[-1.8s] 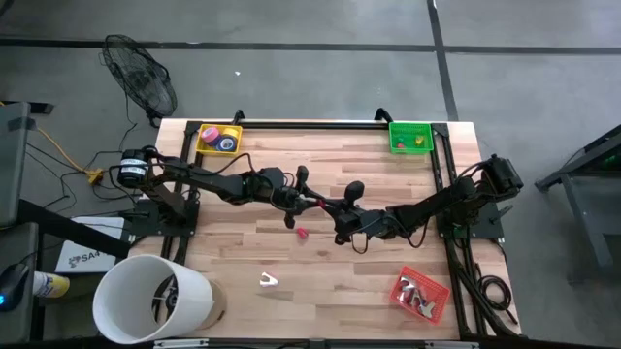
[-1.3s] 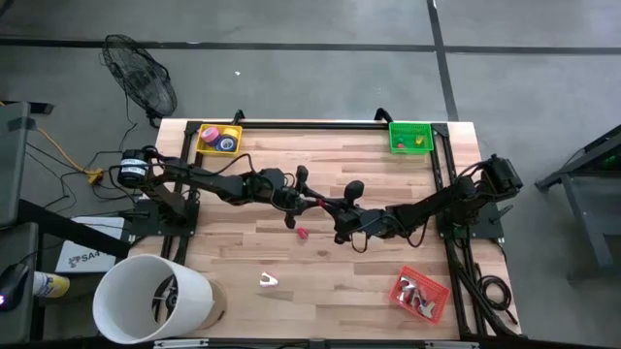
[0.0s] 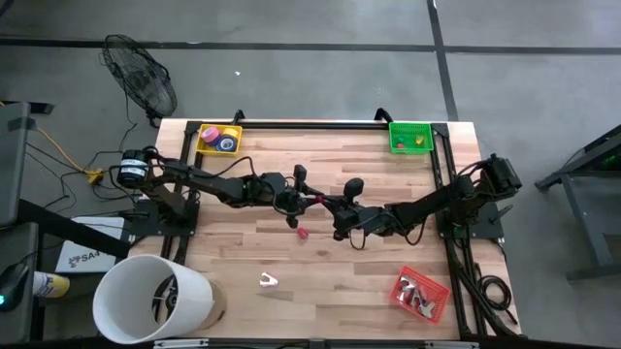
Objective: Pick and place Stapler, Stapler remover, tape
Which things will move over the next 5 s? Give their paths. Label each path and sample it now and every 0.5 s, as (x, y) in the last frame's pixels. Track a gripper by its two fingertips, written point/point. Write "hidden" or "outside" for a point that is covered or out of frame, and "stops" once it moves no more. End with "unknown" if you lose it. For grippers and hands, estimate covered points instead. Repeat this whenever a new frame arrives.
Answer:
long pink stapler: (314, 198) (313, 194) (312, 191) (314, 195) (315, 199) (314, 194) (305, 169) (297, 145) (292, 130) (292, 130) hidden
robot's left gripper: (323, 190)/(322, 195) (319, 185)/(318, 190) (320, 188)/(319, 192) (323, 193)/(322, 198) (324, 198)/(322, 202) (323, 197)/(322, 202) (324, 193)/(322, 202) (313, 176)/(313, 185) (300, 155)/(303, 163) (292, 130)/(299, 143) (298, 124)/(306, 133)
robot's right gripper: (322, 201)/(323, 199) (323, 203)/(324, 201) (324, 202)/(325, 201) (320, 203)/(322, 196) (320, 203)/(321, 197) (321, 201)/(321, 198) (322, 200)/(322, 200) (327, 194)/(327, 193) (332, 191)/(333, 186) stops

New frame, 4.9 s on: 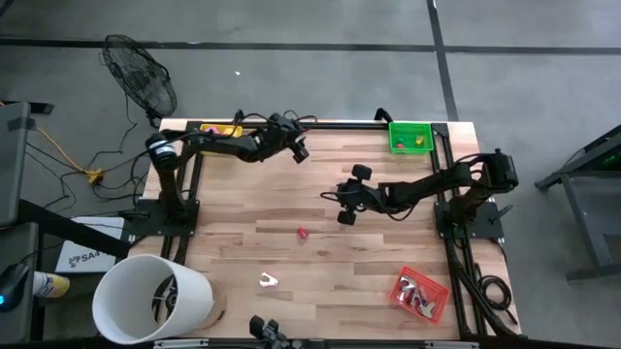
long pink stapler: hidden hidden (292, 130) (292, 130) (292, 130) (292, 130) (294, 130) (295, 131) (300, 139) (305, 150) (307, 158)
robot's left gripper: (297, 126)/(304, 136) (296, 123)/(297, 123) (291, 120)/(291, 120) (287, 125)/(287, 125) (293, 124)/(293, 124) (293, 128)/(293, 128) (296, 133)/(296, 133) (296, 136)/(296, 136) (300, 141)/(300, 141) (307, 153)/(307, 153) (308, 162)/(308, 162)
robot's right gripper: (335, 193)/(337, 186) (337, 193)/(340, 187) (337, 194)/(340, 188) (337, 194)/(339, 188) (337, 195)/(340, 189) (337, 196)/(339, 190) (338, 197)/(340, 191) (339, 199)/(341, 193) (340, 201)/(342, 195) stops

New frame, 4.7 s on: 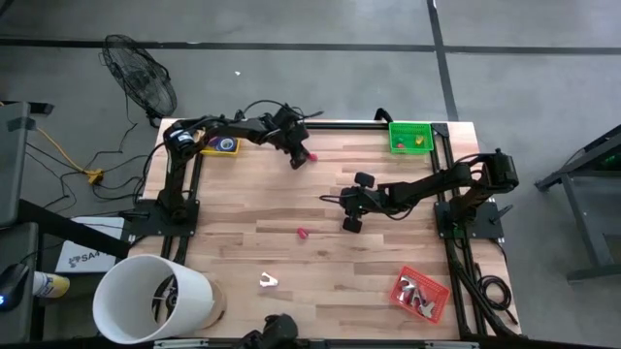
long pink stapler: (308, 154) (307, 160) (306, 167) (309, 175) (312, 184) stops
robot's left gripper: (308, 156)/(308, 156) (306, 163)/(306, 163) (305, 167)/(305, 167) (314, 184)/(314, 184) (325, 192)/(325, 192) (314, 174)/(314, 174) (291, 166)/(291, 166) stops
robot's right gripper: (340, 204)/(342, 198) (337, 204)/(339, 198) (335, 203)/(336, 197) (332, 203)/(334, 195) (331, 205)/(335, 193) (326, 201)/(331, 189) (325, 202)/(330, 191) (321, 201)/(327, 191) (322, 193)/(328, 183) (320, 195)/(325, 184) (317, 198)/(321, 188)

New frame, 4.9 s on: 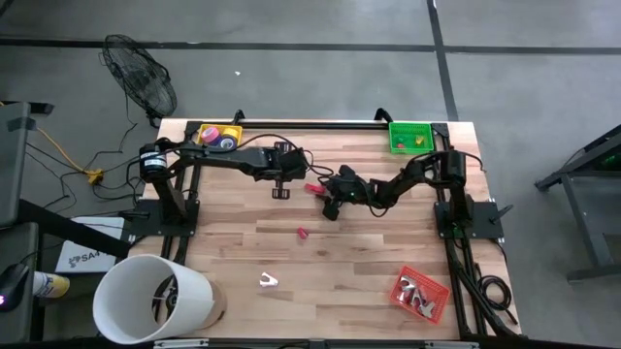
long pink stapler: (314, 188) (313, 189) (334, 175) (354, 160) hidden hidden hidden hidden hidden hidden hidden
robot's left gripper: (290, 169)/(290, 169) (290, 170)/(290, 170) (290, 170)/(290, 170) (290, 170)/(290, 170) (291, 171)/(291, 172) (291, 172)/(291, 172) (291, 172)/(291, 172) (292, 172)/(292, 172) (290, 178)/(290, 178) (296, 203)/(296, 203) (301, 222)/(300, 222)
robot's right gripper: (317, 198)/(321, 188) (319, 197)/(321, 191) (321, 193)/(322, 190) (350, 168)/(352, 165) (391, 144)/(395, 142) (407, 140)/(411, 139) (412, 143)/(416, 142) (410, 141)/(418, 138) (399, 141)/(408, 137) (381, 152)/(387, 145) (374, 172)/(379, 163)

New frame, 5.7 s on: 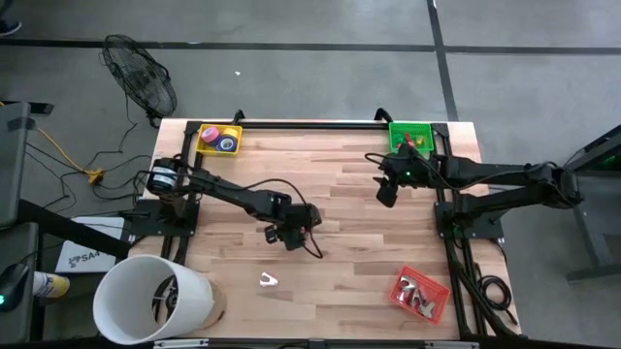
small pink stapler: (302, 233) hidden hidden hidden hidden (333, 217) (352, 219) (360, 216) stops
robot's left gripper: (310, 231)/(298, 235) (308, 225)/(297, 231) (305, 229)/(295, 234) (302, 232)/(298, 234) (308, 228)/(305, 230) (333, 213)/(331, 215) (355, 215)/(353, 217) (362, 211)/(361, 214) (364, 215)/(362, 217) stops
robot's right gripper: (373, 178)/(378, 169) (373, 178)/(378, 169) (373, 178)/(378, 169) (373, 178)/(378, 169) (370, 184)/(374, 175) (360, 200)/(363, 190) (366, 216)/(368, 205) (366, 226)/(368, 215) stops

